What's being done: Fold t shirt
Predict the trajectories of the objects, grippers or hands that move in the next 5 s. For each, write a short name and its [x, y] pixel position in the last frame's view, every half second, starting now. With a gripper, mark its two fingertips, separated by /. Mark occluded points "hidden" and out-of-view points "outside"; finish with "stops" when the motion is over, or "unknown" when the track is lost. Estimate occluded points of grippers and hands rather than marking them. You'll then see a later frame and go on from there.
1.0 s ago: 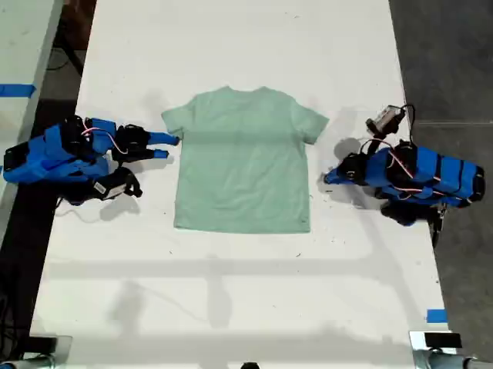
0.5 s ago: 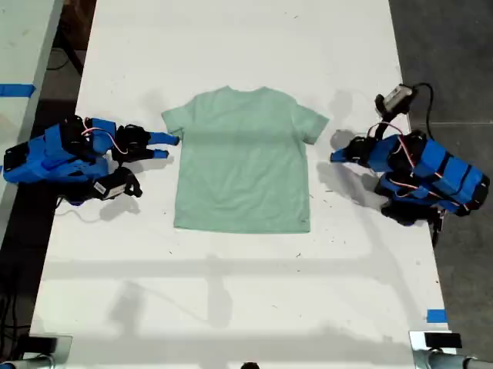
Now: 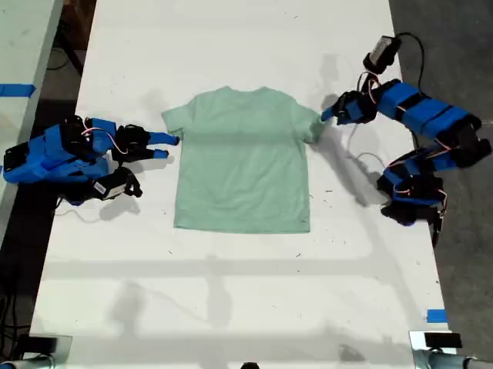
robot's right gripper: [336, 115]/[345, 119] [330, 115]/[333, 117] [272, 128]/[273, 128] [273, 136]/[276, 136] [324, 163]/[325, 163] [324, 167]/[325, 168] stops

